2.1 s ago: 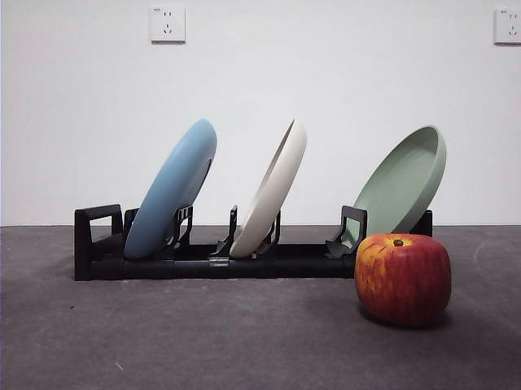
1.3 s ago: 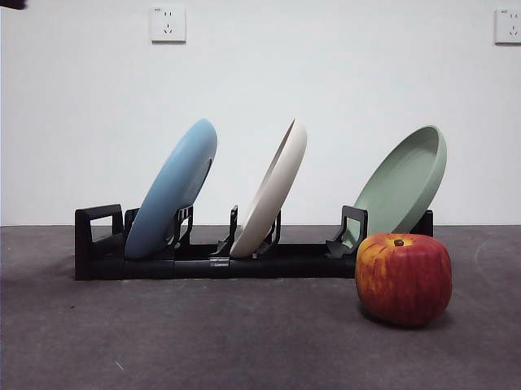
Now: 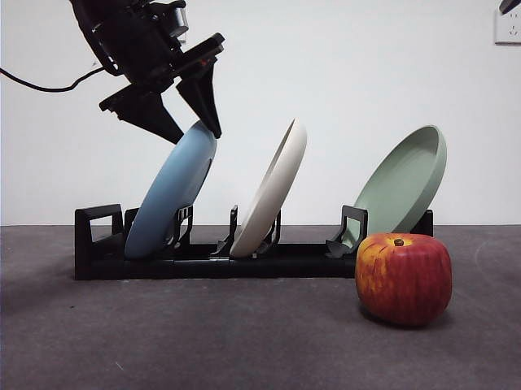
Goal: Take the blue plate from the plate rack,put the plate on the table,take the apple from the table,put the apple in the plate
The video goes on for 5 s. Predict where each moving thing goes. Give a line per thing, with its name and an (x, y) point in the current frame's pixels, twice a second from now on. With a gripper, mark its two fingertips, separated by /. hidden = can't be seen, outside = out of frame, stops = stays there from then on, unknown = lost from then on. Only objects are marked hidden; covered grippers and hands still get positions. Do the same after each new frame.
blue plate: (171, 189) (175, 109) (105, 4) (92, 116) (163, 299) (186, 317) stops
red apple: (403, 280) (403, 280) (403, 280) (403, 280) (403, 280) (403, 280) (403, 280) (406, 279) (400, 249) (321, 142) (232, 171)
left gripper: (184, 145)/(218, 136) (200, 65)/(213, 68) outside (119, 62)/(127, 71) (228, 290)/(239, 315) (247, 242)/(313, 297) outside outside outside outside outside
right gripper: (501, 13)/(519, 28) (500, 16)/(519, 33) (503, 20)/(519, 36) (503, 21)/(519, 37) (505, 23)/(519, 40) (499, 37)/(519, 56) (421, 93)/(498, 125) (342, 225)/(424, 225) (358, 282)/(433, 264) (270, 164)/(342, 174) (178, 195)/(253, 206)

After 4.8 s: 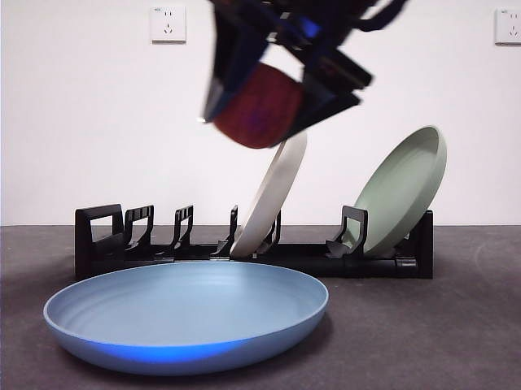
red apple: (257, 104) (202, 252) (205, 278) (195, 280) stops
left gripper: outside outside outside outside outside outside outside (84, 22)/(81, 32) (91, 11)/(87, 21) outside outside
right gripper: (204, 121)/(272, 146) (147, 284)/(231, 277) (153, 316)/(240, 303) (142, 312)/(246, 303) (160, 199)/(265, 211) outside outside (414, 33)/(418, 41) (409, 45)/(415, 54) stops

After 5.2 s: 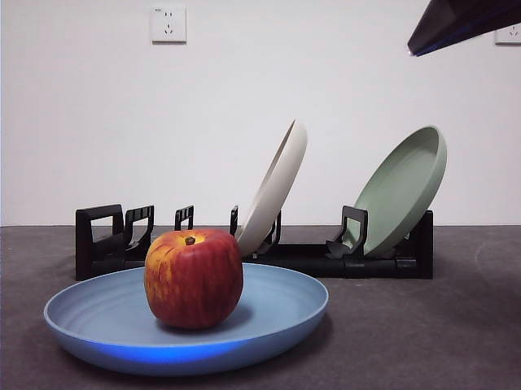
right gripper: (408, 46)/(415, 55) (409, 45)/(416, 55) (442, 31)/(448, 40) outside outside outside outside outside outside outside outside

